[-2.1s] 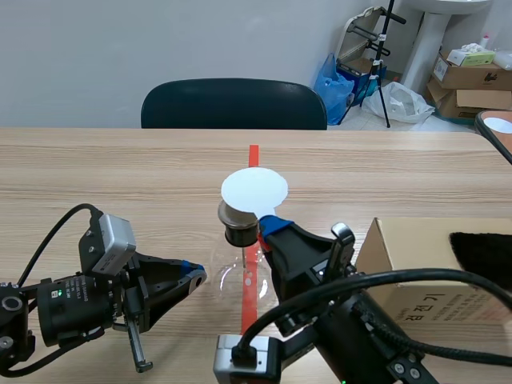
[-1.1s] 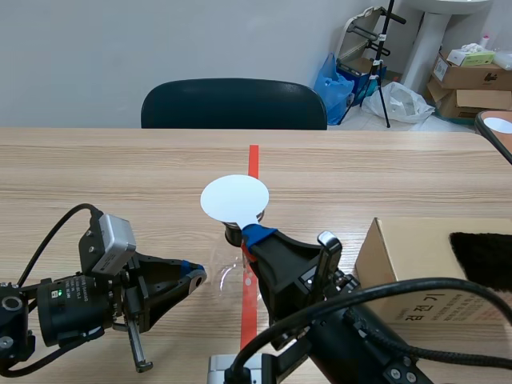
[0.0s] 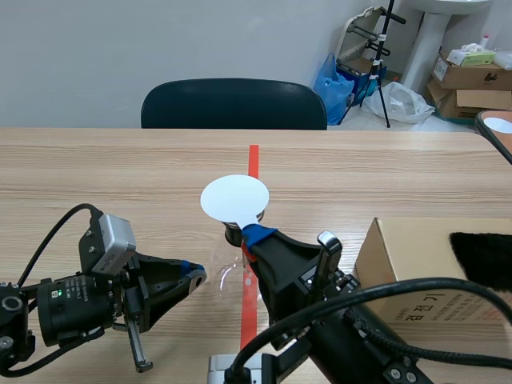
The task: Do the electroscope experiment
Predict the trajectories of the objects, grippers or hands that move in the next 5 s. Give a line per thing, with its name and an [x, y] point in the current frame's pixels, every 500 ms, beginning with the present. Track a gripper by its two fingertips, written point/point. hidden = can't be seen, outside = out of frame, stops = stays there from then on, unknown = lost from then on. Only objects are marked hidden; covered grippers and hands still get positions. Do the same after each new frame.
white paddle with red-taped handle: [239, 210] [239, 210] [239, 210] [239, 210] [241, 209] [268, 198] [358, 182] [392, 182] [355, 182] [286, 196] [256, 202]
robot's right gripper: [251, 240]/[251, 239] [251, 240]/[251, 239] [251, 240]/[251, 239] [251, 240]/[251, 239] [251, 240]/[251, 239] [274, 227]/[274, 226] [352, 206]/[353, 205] [382, 206]/[383, 205] [353, 206]/[354, 205] [285, 222]/[285, 221] [255, 238]/[255, 237]

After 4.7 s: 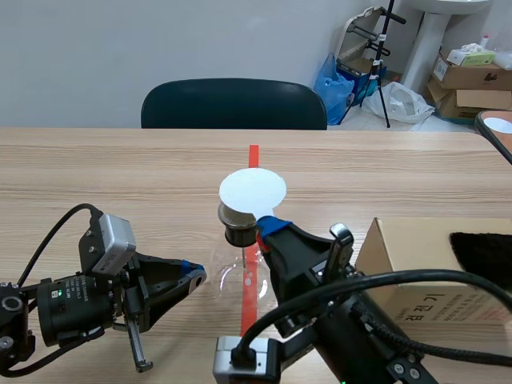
white paddle with red-taped handle: [257, 202] [255, 202] [253, 203] [271, 200] [360, 183] [380, 183] [328, 188] [272, 196] [264, 199] [255, 202] [275, 200]
robot's right gripper: [265, 232]/[265, 231] [255, 238]/[255, 237] [255, 238]/[255, 237] [274, 227]/[274, 226] [361, 206]/[361, 205] [384, 206]/[385, 205] [320, 212]/[320, 210] [266, 231]/[266, 230] [260, 235]/[260, 234] [260, 235]/[261, 233] [269, 230]/[269, 229]

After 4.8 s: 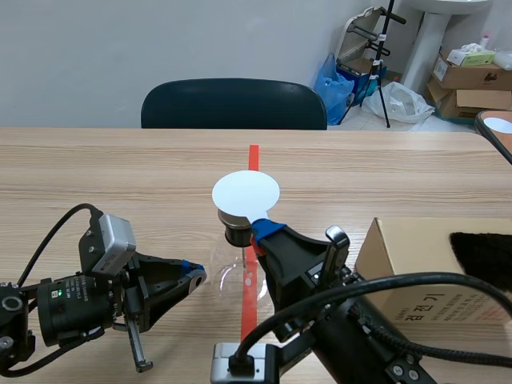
white paddle with red-taped handle: [250, 204] [313, 193] [375, 182] stops
robot's right gripper: [260, 235]/[261, 233] [319, 212]/[320, 210] [368, 206]/[369, 205] stops

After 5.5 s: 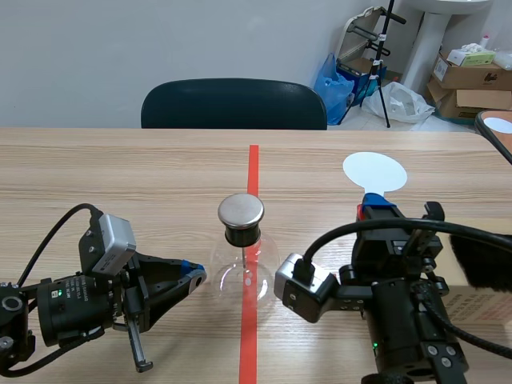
white paddle with red-taped handle: [375, 182] [406, 210] [431, 233] [432, 244] [430, 272] stops
robot's left gripper: [203, 272]/[203, 272] [203, 273]/[203, 273] [172, 276]/[172, 276] [151, 273]/[157, 288] [119, 244]/[153, 346] [124, 263]/outside stops
robot's right gripper: [368, 207]/[368, 205] [398, 241]/[399, 240] [442, 259]/[443, 258] [434, 284]/[435, 283] [435, 308]/[435, 307] [435, 308]/[435, 307] [425, 323]/[444, 290] [418, 335]/[453, 275] stops

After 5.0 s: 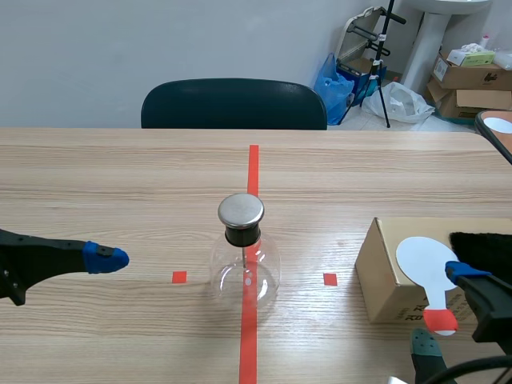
robot's left gripper: [124, 265]/outside [124, 265]/outside [124, 265]/outside [124, 265]/outside [124, 265]/outside [124, 265]/outside [125, 261]/[154, 382] [102, 229]/[152, 309] [97, 185]/[169, 235] [80, 146]/[159, 186] [74, 165]/[149, 209]
robot's right gripper: [418, 335]/[453, 275] [418, 335]/[453, 275] [418, 335]/[453, 275] [418, 335]/[453, 275] [418, 335]/[453, 275] [418, 335]/[453, 275] [434, 342]/[482, 283] outside [414, 277]/outside [353, 251]/[426, 182] [336, 267]/[399, 192]

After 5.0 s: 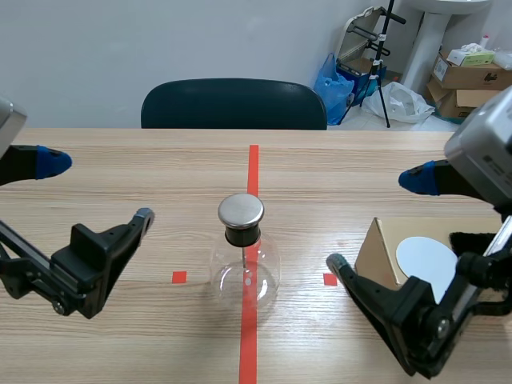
robot's left gripper: [74, 165]/[149, 209] [55, 198]/[128, 244] [72, 206]/[140, 252] [63, 197]/[132, 243] [63, 198]/[131, 244] [63, 198]/[131, 244] [63, 198]/[131, 244] [62, 198]/[131, 244] [62, 198]/[131, 244] [59, 193]/[127, 247] [59, 193]/[127, 247]
robot's right gripper: [336, 267]/[399, 192] [337, 270]/[401, 196] [339, 274]/[402, 200] [339, 274]/[402, 200] [341, 277]/[403, 203] stops

